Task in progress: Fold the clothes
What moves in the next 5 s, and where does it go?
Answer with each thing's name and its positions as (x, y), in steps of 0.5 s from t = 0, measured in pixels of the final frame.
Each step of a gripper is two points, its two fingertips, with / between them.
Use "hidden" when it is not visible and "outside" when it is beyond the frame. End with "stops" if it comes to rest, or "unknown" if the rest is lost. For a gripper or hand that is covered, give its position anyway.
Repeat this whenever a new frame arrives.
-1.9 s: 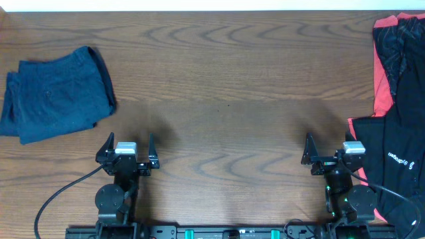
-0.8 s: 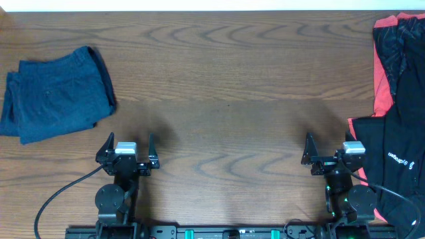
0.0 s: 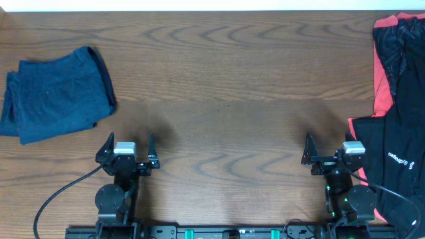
robot's left gripper: (114, 135)/(150, 135) (117, 138)/(151, 136) (122, 141)/(155, 139) (128, 138)/(160, 135) stops
robot's right gripper: (312, 133)/(347, 133) (310, 136)/(344, 137) (315, 128)/(350, 132) (318, 114)/(352, 119) (365, 124)/(389, 139) (359, 127)/(378, 139) (369, 129)/(369, 129) (357, 116)/(372, 127) (355, 120)/(368, 129) (363, 125)/(363, 125) (372, 118)/(372, 118)

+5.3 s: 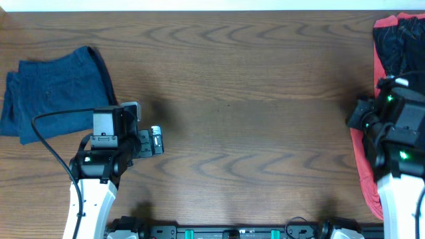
black T-shirt with white logo: (400, 141) (361, 114) (346, 113) (330, 112) (315, 112) (315, 112) (315, 112) (290, 107) (259, 101) (233, 97) (227, 97)
robot's left gripper: (128, 138)/(161, 135) (128, 138)/(161, 135) (128, 138)/(161, 135) (136, 125)/(167, 121) (185, 112)/(213, 112) (239, 122)/(261, 124) (240, 112)/(259, 113) (246, 110)/(246, 110) (220, 112)/(221, 112) (138, 72)/(164, 62) (174, 142)/(199, 132)
robot's right gripper: (364, 101)/(364, 101) (272, 98)/(272, 98) (217, 69)/(233, 62) (269, 74)/(300, 75) (335, 95)/(369, 109) (335, 99)/(369, 113) (334, 104)/(367, 118) stops

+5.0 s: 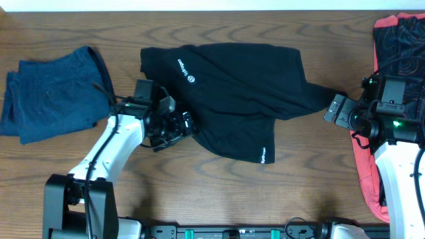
black T-shirt with white logo: (227, 97) (227, 97) (227, 97) (227, 97) (227, 97) (222, 103) (213, 110) (210, 112) (210, 112) (210, 112) (216, 112)
robot's left gripper: (174, 142)/(199, 132) (193, 144)/(213, 136) (214, 156)/(232, 149) (227, 156)/(241, 148) (222, 145)/(232, 140) (211, 152)/(212, 152) (161, 160)/(161, 159) (157, 158)/(158, 157) stops
robot's right gripper: (334, 106)/(367, 120) (334, 106)/(367, 120) (333, 108)/(367, 122) (333, 109)/(367, 122) (333, 109)/(367, 122) (333, 112)/(366, 126) (325, 118)/(355, 130) (297, 125)/(323, 131) (271, 115)/(295, 115) (283, 110)/(284, 110) (312, 75)/(312, 75)

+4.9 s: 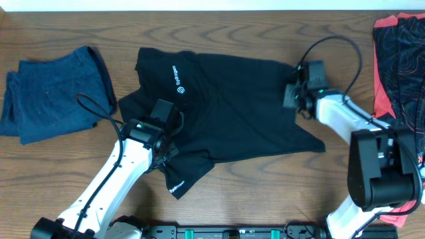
black T-shirt with white logo: (212, 112) (224, 112) (224, 112) (224, 112) (224, 112) (224, 112) (226, 108) (231, 105) (236, 116) (244, 127) (250, 109)
robot's left gripper: (157, 158)/(158, 157) (157, 154)/(157, 153) (159, 146)/(160, 146) (158, 148)/(159, 148) (158, 149)/(158, 149) (158, 149)/(158, 149) (156, 148)/(157, 148) (148, 137)/(149, 136) (142, 115)/(143, 115) (124, 117)/(125, 117) (162, 63)/(163, 63)
robot's right gripper: (295, 94)/(295, 94) (337, 74)/(358, 85) (315, 128)/(340, 137) (304, 143)/(326, 154) (304, 144)/(322, 156) (317, 148)/(317, 148) (326, 138)/(326, 138) (350, 116)/(350, 116) (373, 100)/(373, 100) (421, 84)/(421, 84) (386, 55)/(386, 55)

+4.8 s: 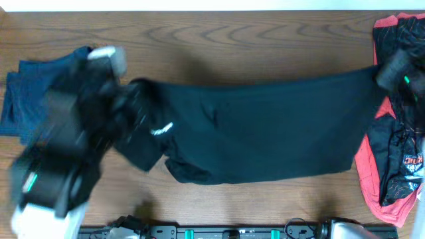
black T-shirt with white logo: (251, 127) (247, 72) (189, 11) (213, 52) (237, 94) (240, 100) (237, 98) (235, 98) stops
robot's left gripper: (144, 85)/(145, 85) (160, 14)/(161, 14) outside (156, 93)/(156, 93) (167, 157)/(167, 156) (164, 169)/(165, 169) (159, 139)/(159, 139) (160, 126)/(161, 125) (162, 117)/(163, 116) (164, 119)/(165, 118) (164, 114)/(165, 114)
robot's right gripper: (402, 65)/(402, 65) (368, 9)/(368, 9) outside (366, 75)/(366, 75) (357, 122)/(357, 122) (353, 144)/(353, 144) (356, 123)/(356, 123) (350, 108)/(350, 108) (341, 107)/(341, 107) (334, 108)/(334, 108) (332, 97)/(336, 98)

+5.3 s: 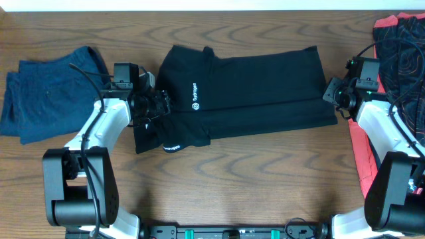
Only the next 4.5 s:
robot's left gripper: (156, 112)/(173, 106) (167, 136)/(185, 127) (169, 134)/(183, 129) (178, 143)/(190, 140) (184, 138)/(189, 136) (179, 93)/(184, 91) (163, 90)/(179, 84) (194, 114)/(205, 111) (203, 121)/(215, 127) (200, 116)/(212, 124)
robot's right gripper: (331, 89)/(340, 93) (327, 101)/(338, 106) (325, 114)/(333, 118) (327, 117)/(331, 119) (326, 117)/(330, 119) (326, 119)/(330, 121) (326, 119)/(330, 121) (326, 120)/(330, 122) stops

